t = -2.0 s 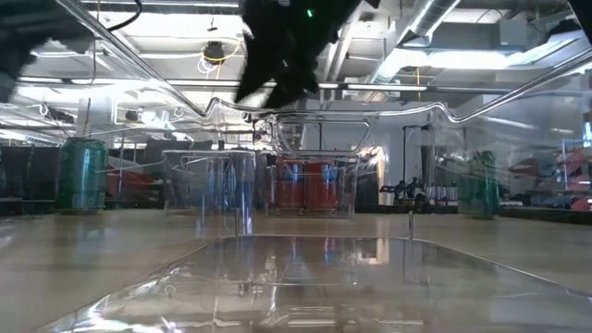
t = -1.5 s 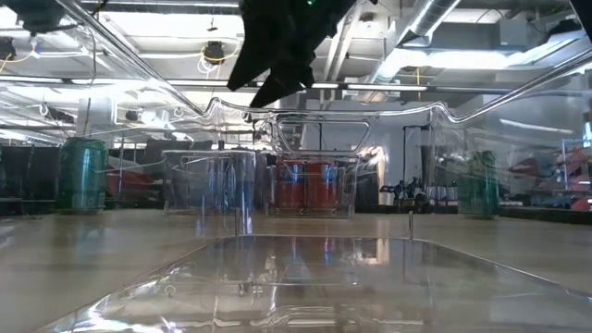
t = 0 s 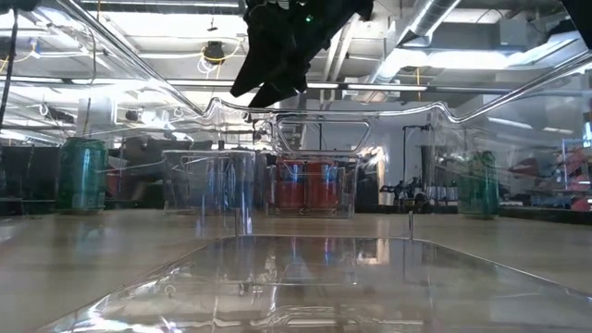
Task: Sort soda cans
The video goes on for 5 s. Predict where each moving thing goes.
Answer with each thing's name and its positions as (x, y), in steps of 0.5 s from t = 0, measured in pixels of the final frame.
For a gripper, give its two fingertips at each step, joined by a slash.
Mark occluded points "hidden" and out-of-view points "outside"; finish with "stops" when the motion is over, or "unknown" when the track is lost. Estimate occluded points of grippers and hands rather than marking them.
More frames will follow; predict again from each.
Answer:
red soda can: hidden hidden hidden hidden hidden hidden hidden hidden (7, 134) (117, 113) (227, 92)
robot's left gripper: outside outside outside outside outside outside outside outside outside/(11, 131) (144, 109)/(160, 106) (234, 79)/(251, 66)
robot's right gripper: (232, 93)/(250, 109) (244, 103)/(262, 119) (253, 108)/(268, 123) (254, 109)/(269, 124) (254, 110)/(269, 124) (253, 110)/(269, 124) (265, 119)/(281, 132) (308, 51)/(316, 75) (375, 61)/(386, 77) (375, 89)/(389, 105) (377, 102)/(392, 117)

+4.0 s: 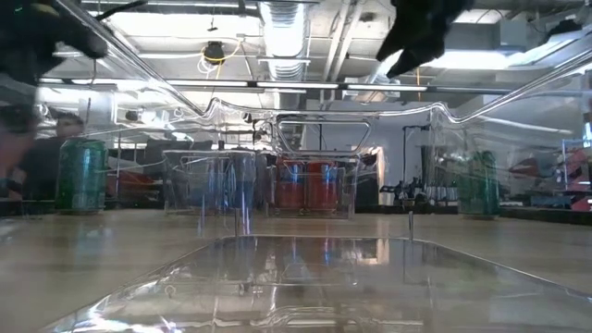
red soda can: (7, 134) (117, 113) (227, 92) (259, 113) (273, 144) (286, 176) (289, 182) stops
robot's left gripper: outside/(11, 131) (144, 109)/(160, 106) (234, 79)/(251, 66) (284, 97)/(301, 92) (291, 130)/(308, 130) (283, 155)/(299, 157) (283, 158)/(301, 161) (279, 145)/(300, 147) (268, 90)/(289, 89) (238, 68)/(255, 48) (232, 57)/(245, 35)
robot's right gripper: (375, 61)/(386, 77) (375, 89)/(389, 105) (377, 102)/(392, 117) (396, 125)/(410, 130) (409, 162)/(424, 162) (411, 166)/(426, 165) (411, 166)/(426, 165) (408, 163)/(424, 164) (410, 114)/(421, 130) (435, 78)/(435, 106) (452, 91)/(460, 125)

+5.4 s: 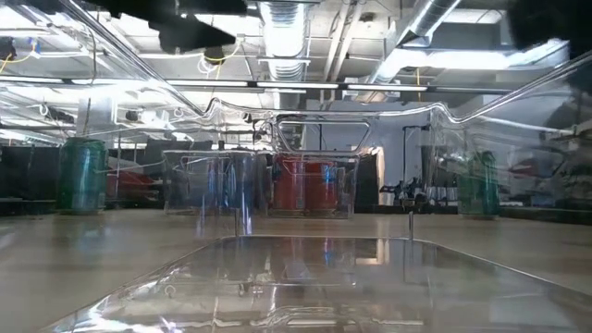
red soda can: hidden hidden hidden hidden hidden hidden hidden (449, 115) (389, 97) (352, 143) (332, 176)
robot's left gripper: (232, 39)/(242, 10) outside outside outside outside outside outside (217, 19)/outside (215, 26)/(227, 2) (215, 42)/(229, 20) (213, 59)/(229, 44)
robot's right gripper: (566, 80)/(576, 121) outside outside outside outside outside outside (476, 109)/(491, 105) (380, 88)/(399, 93) (337, 117)/(357, 123) (322, 175)/(339, 174)

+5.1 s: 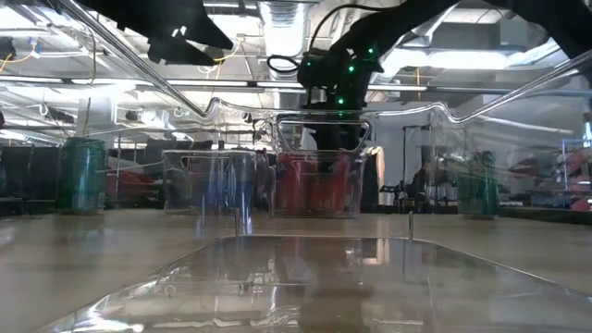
robot's left gripper: (212, 61)/(230, 45) (211, 66)/(227, 53) (189, 67)/(206, 52) (181, 60)/(196, 42) (180, 60)/(196, 43) (171, 72)/(188, 61) (168, 80)/(185, 63) (171, 84)/(188, 71) (183, 71)/(198, 57) (196, 55)/(211, 36) (201, 54)/(213, 35)
robot's right gripper: (320, 174)/(336, 173) (305, 168)/(325, 168) (326, 119)/(346, 119) (319, 137)/(334, 141) (318, 162)/(332, 163) (319, 150)/(332, 152) (376, 76)/(383, 85) (485, 54)/(496, 69) outside outside outside

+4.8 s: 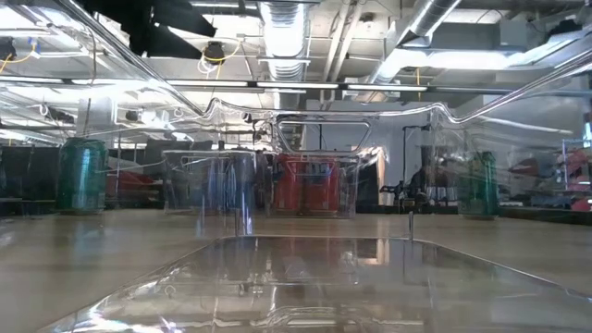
green Sprite can: hidden hidden hidden hidden hidden hidden hidden hidden (452, 33) (368, 32) (388, 100)
robot's left gripper: (200, 54)/(213, 33) (203, 55)/(216, 35) (204, 56)/(216, 35) (203, 57)/(216, 36) (203, 58)/(215, 38) (203, 56)/(216, 35) (193, 76)/(206, 58) (185, 82)/(197, 64) (175, 86)/(189, 71) (169, 95)/(184, 81) (175, 94)/(190, 81)
robot's right gripper: outside outside outside outside outside outside outside outside outside/(454, 22) outside/(384, 37) (415, 73)/(388, 98)

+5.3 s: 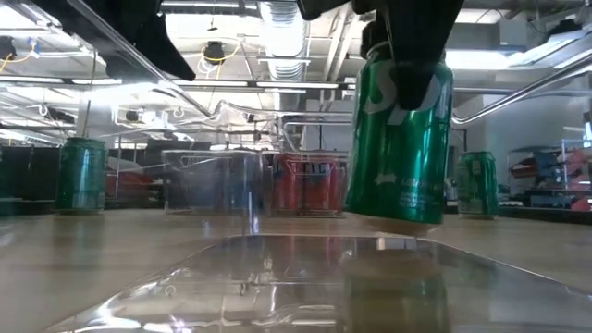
green Sprite can: (478, 185) (478, 185) (478, 185) (478, 185) (478, 185) (477, 185) (475, 185) (473, 185) (469, 186) (460, 138) (450, 74)
clear plastic bin: (318, 203) (333, 204) stops
robot's left gripper: (177, 91)/(192, 78) (179, 90)/(191, 75) (179, 90)/(192, 75) (179, 88)/(190, 73) (179, 88)/(190, 73) (176, 92)/(188, 76) (173, 94)/(183, 78) (173, 93)/(184, 77) (175, 94)/(187, 81) (175, 97)/(189, 84) (193, 97)/(207, 82)
robot's right gripper: (418, 108)/(402, 123) (419, 104)/(415, 122) outside/(430, 44) outside/(433, 15) (423, 78)/(452, 76) (448, 123)/(476, 118) (461, 157)/(491, 156) (452, 165)/(483, 164) (460, 178)/(485, 177) (455, 150)/(473, 147) (430, 57)/(440, 76)

